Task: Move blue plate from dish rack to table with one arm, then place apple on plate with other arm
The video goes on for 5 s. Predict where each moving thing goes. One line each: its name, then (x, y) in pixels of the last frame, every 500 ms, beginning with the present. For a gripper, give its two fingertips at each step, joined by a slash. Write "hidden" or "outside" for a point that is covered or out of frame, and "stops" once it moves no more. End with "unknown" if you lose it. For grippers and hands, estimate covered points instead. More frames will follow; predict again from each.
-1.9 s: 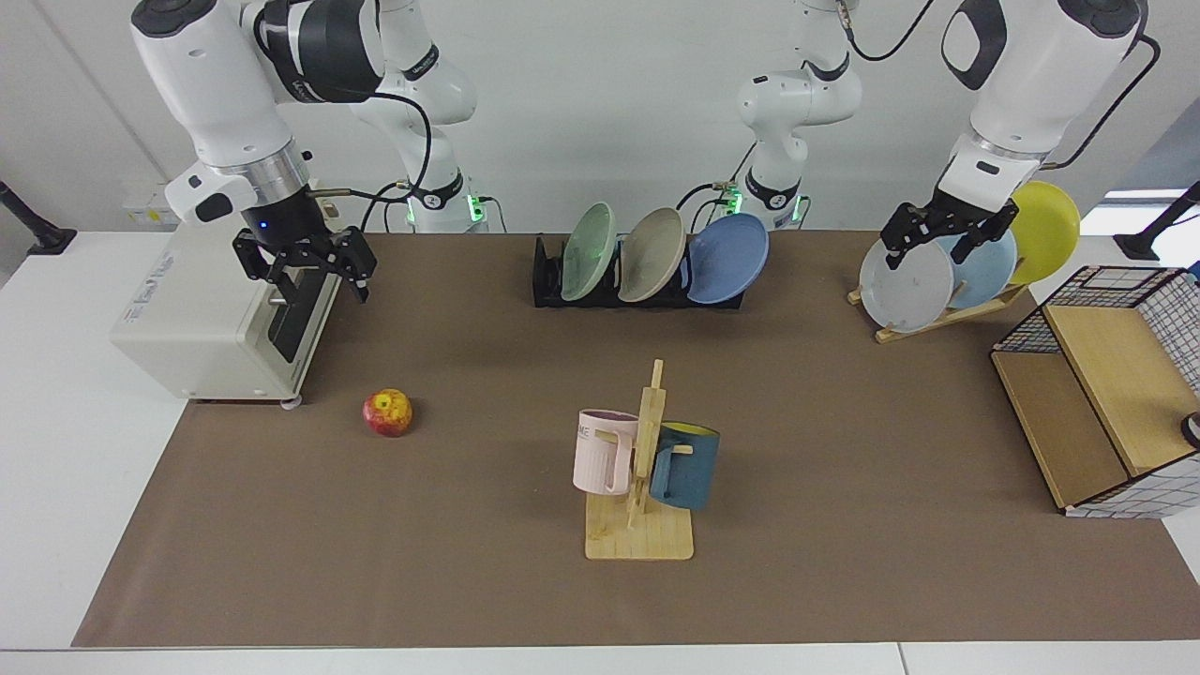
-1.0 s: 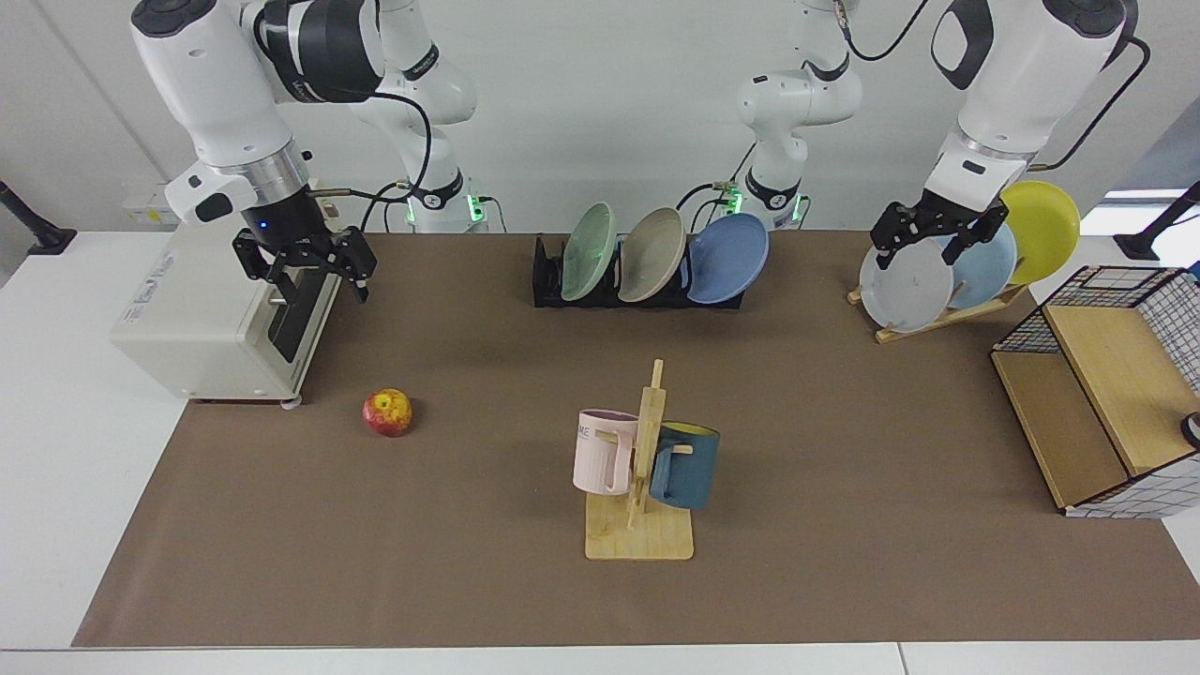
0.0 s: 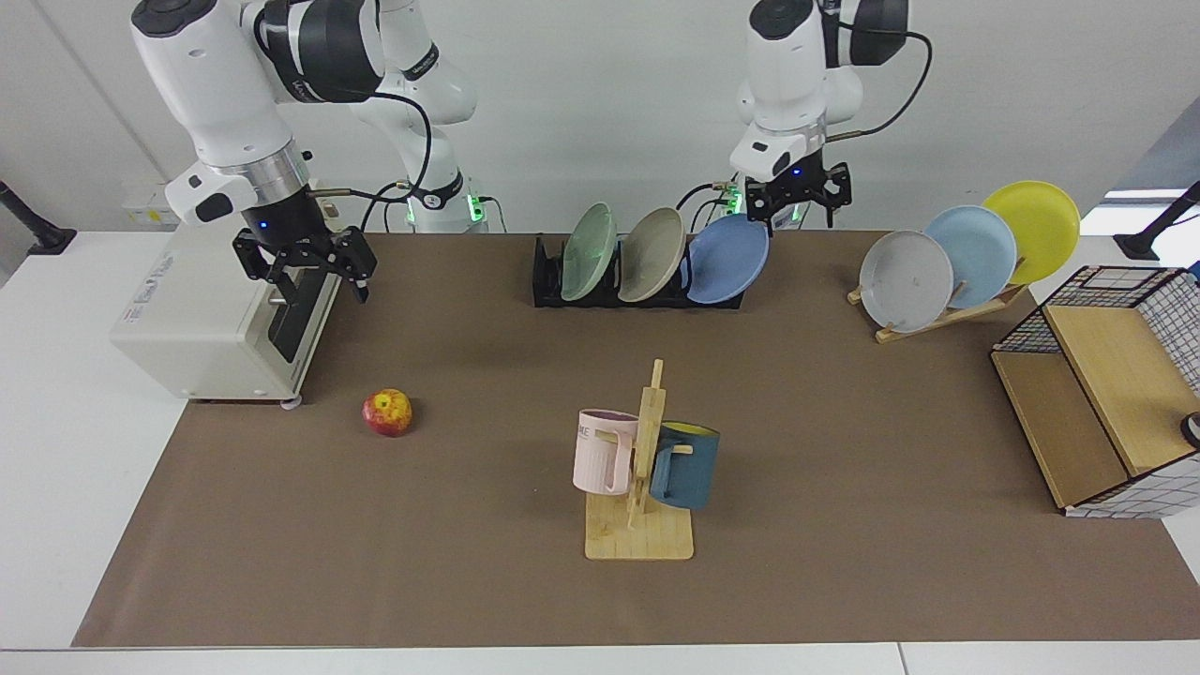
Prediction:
blue plate: (726, 259) (726, 259) (726, 259) (725, 259) (727, 258) (727, 253) (727, 235) (719, 284) (671, 343) (627, 358) (612, 353)
robot's left gripper: (774, 234)/(829, 225) (756, 248)/(804, 235) (742, 265)/(787, 255) (737, 262)/(770, 259) (755, 260)/(766, 259) (753, 251)/(760, 251) (754, 231)/(761, 231) (796, 275)/(803, 274) (711, 346)/(717, 346) (664, 362)/(669, 362) (651, 357)/(657, 357)
robot's right gripper: (297, 300)/(362, 299) (297, 300)/(362, 299) (297, 300)/(362, 299) (297, 300)/(362, 299) (297, 300)/(362, 299) (297, 300)/(362, 299) (297, 300)/(362, 299) (316, 305)/(382, 302) (354, 388)/(413, 385) (357, 421)/(411, 419) (361, 425)/(413, 424)

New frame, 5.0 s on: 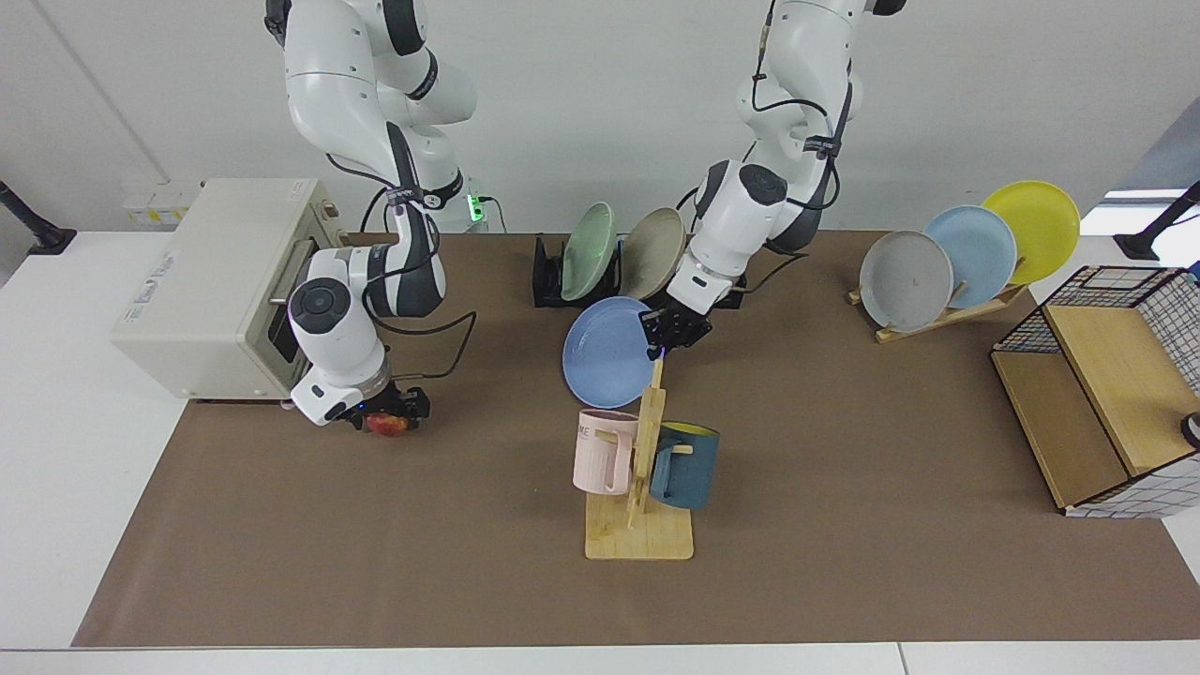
red-yellow apple: (386, 412) (388, 411) (395, 392) (417, 364) (430, 347) (500, 326) (579, 304) (608, 329) (612, 342) stops
robot's left gripper: (651, 357)/(657, 357) (641, 355)/(673, 356) (659, 362)/(702, 360) (754, 343)/(804, 336) (877, 291)/(933, 286) (881, 279)/(939, 277) (870, 263)/(930, 263) (877, 270)/(938, 267) stops
robot's right gripper: (361, 425)/(413, 424) (370, 423)/(411, 421) (375, 407)/(418, 404) (403, 374)/(447, 372) (411, 360)/(456, 359) (479, 340)/(523, 340) (560, 317)/(602, 318) (594, 343)/(633, 345) (595, 356)/(633, 359) (592, 356)/(640, 359) (574, 353)/(627, 354)

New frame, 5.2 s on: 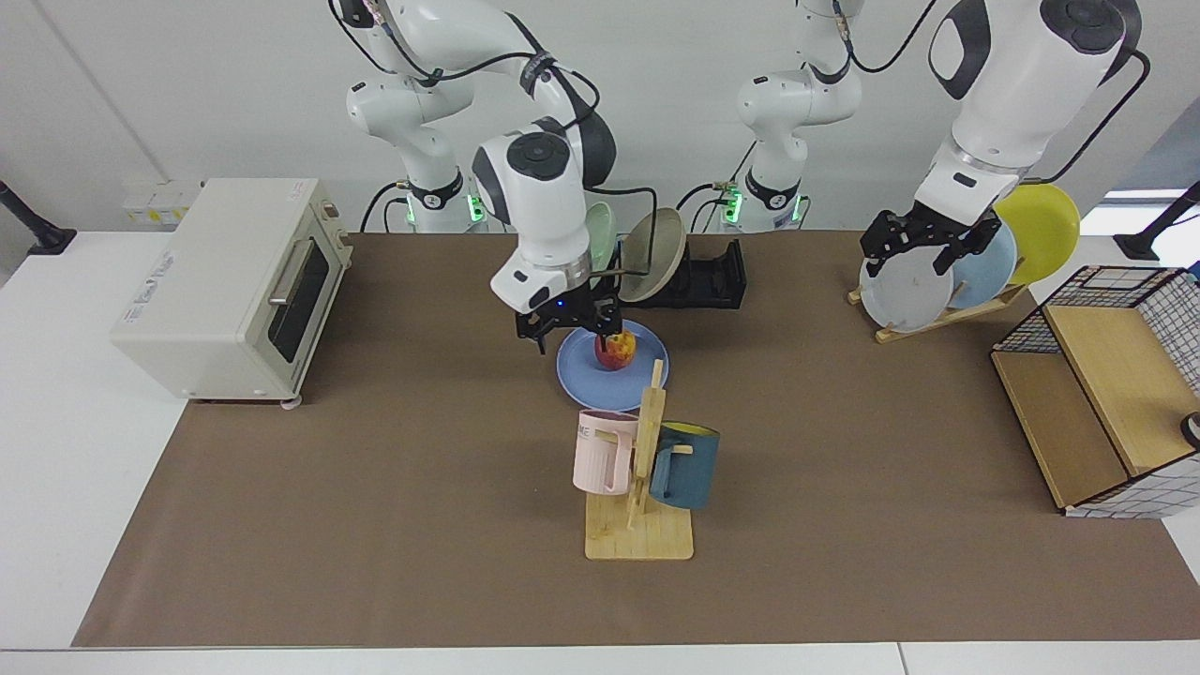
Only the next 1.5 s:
robot's right gripper: (540, 350)/(596, 347) (431, 344)/(493, 337) (341, 312)/(407, 303) (302, 289)/(372, 282)

